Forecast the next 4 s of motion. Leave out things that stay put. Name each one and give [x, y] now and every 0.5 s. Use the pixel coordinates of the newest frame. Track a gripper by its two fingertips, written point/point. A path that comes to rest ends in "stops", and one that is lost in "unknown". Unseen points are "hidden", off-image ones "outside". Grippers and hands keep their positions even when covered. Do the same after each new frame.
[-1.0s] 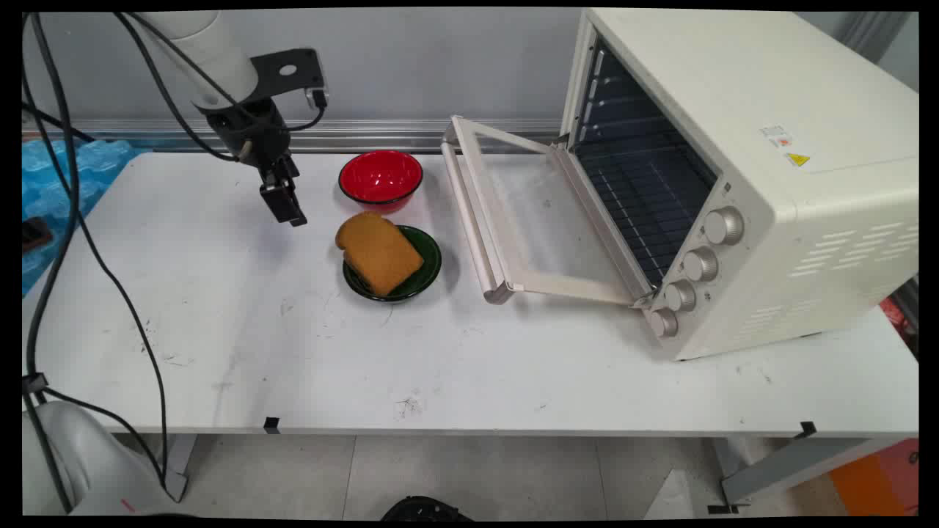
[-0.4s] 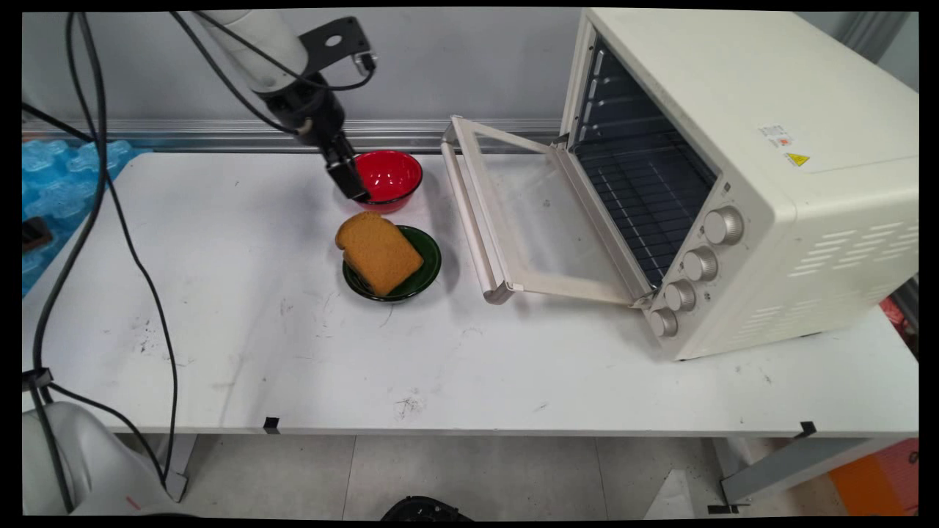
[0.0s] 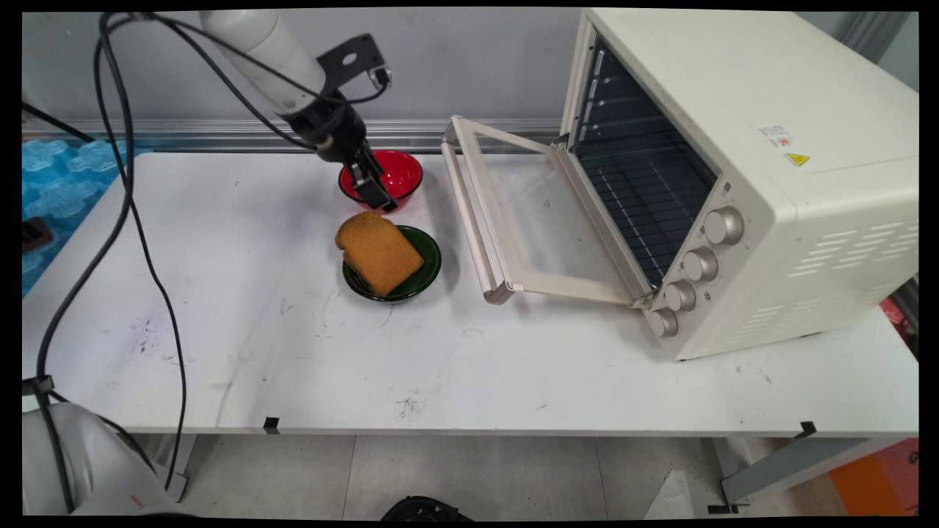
glass oven door with handle: [540, 217] [540, 217] [540, 217] [540, 217] [541, 215] [545, 210] [552, 202] [562, 192] [571, 182]
black robot gripper: [392, 207]/[377, 205] [408, 207]/[391, 209] [432, 210]/[410, 214] [451, 213]/[427, 219] [461, 217]/[436, 222] [468, 213]/[442, 217] [481, 198]/[454, 203] [500, 179]/[473, 184] [519, 160]/[491, 165]

